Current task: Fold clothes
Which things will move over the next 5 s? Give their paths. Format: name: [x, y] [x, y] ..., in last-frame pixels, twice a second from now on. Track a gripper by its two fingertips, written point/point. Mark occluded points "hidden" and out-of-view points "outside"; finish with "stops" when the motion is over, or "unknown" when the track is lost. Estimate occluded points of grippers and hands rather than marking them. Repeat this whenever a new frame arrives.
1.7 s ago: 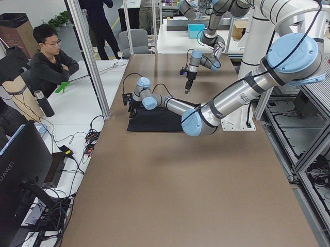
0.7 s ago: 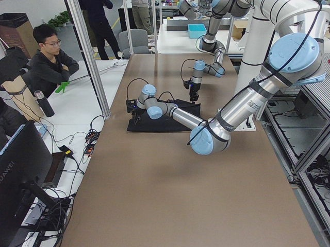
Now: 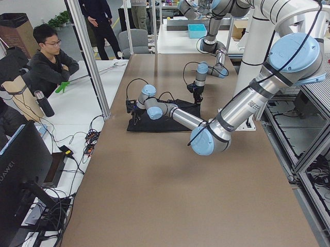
black shirt: [165, 117] [165, 117] [165, 117] [168, 116] [171, 114] stops
right gripper: [196, 105]/[200, 104] [196, 105]/[199, 105] [197, 105]/[199, 105] [199, 103]/[201, 103] [201, 101]/[203, 100] [199, 100]/[202, 99] [192, 101]/[196, 101] [187, 104]/[191, 103] [185, 104]/[188, 103] [183, 101]/[186, 99] [181, 97]/[184, 96]

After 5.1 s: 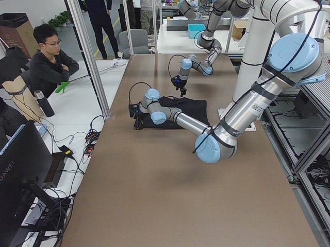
left gripper: [136, 129]/[141, 129] [137, 130]/[142, 129] [138, 130]/[144, 130] [140, 131]/[145, 130] [140, 132]/[146, 131] [140, 133]/[146, 132] [140, 134]/[146, 133] [140, 134]/[146, 133] [141, 133]/[146, 133] stops
right gripper: [181, 97]/[184, 95] [177, 98]/[180, 97] [173, 99]/[176, 98] [169, 100]/[173, 99] [165, 100]/[168, 99] [160, 100]/[164, 99] [156, 99]/[159, 98] [152, 95]/[156, 95] [153, 93]/[156, 92] [164, 95]/[166, 96] [176, 97]/[178, 98]

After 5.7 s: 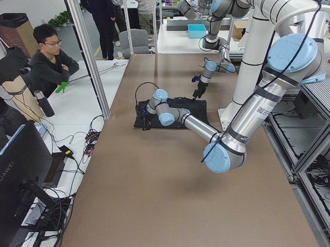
left gripper: [143, 130]/[149, 130] [145, 129]/[149, 128] [147, 127]/[150, 126] [148, 127]/[150, 125] [149, 127]/[151, 125] [151, 126]/[154, 125] [154, 125]/[156, 124] [167, 125]/[169, 123] [197, 125]/[200, 123] [203, 124]/[206, 126] [207, 123]/[210, 127]
right gripper: [193, 99]/[196, 100] [195, 101]/[199, 102] [198, 102]/[201, 103] [199, 103]/[201, 104] [200, 103]/[201, 104] [200, 101]/[202, 102] [200, 99]/[202, 100] stops

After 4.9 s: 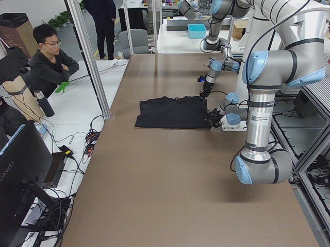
black shirt: [173, 113] [173, 113] [173, 113] [174, 113] [176, 112] [169, 112] [162, 112] [159, 112] stops
left gripper: [207, 123]/[210, 128] [207, 122]/[209, 126] [207, 121]/[209, 124] [208, 119]/[209, 121] [210, 110]/[211, 112] [187, 111]/[189, 112] [163, 112]/[166, 113] [151, 117]/[154, 118] [142, 122]/[145, 123] [137, 139]/[140, 139] [133, 163]/[135, 163]
right gripper: [200, 98]/[202, 99] [200, 98]/[202, 99] [200, 97]/[202, 98] [200, 97]/[202, 98] [200, 93]/[202, 94] [182, 92]/[184, 93] [164, 92]/[166, 93] [149, 94]/[153, 94] [138, 96]/[143, 95] [140, 84]/[144, 83] [144, 71]/[147, 69]

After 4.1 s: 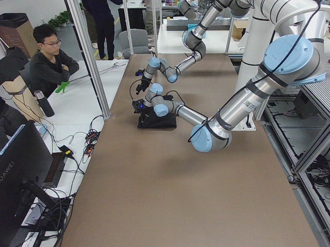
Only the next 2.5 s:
left gripper: [141, 122]/[144, 122] [136, 146]/[139, 147] [131, 170]/[134, 171] [131, 194]/[134, 196] [138, 220]/[142, 222] [142, 233]/[145, 235]
right gripper: [137, 94]/[141, 93] [141, 80]/[145, 79] [145, 67]/[148, 65] [150, 56]/[153, 54] [156, 50]/[159, 49] [159, 47]/[162, 46]

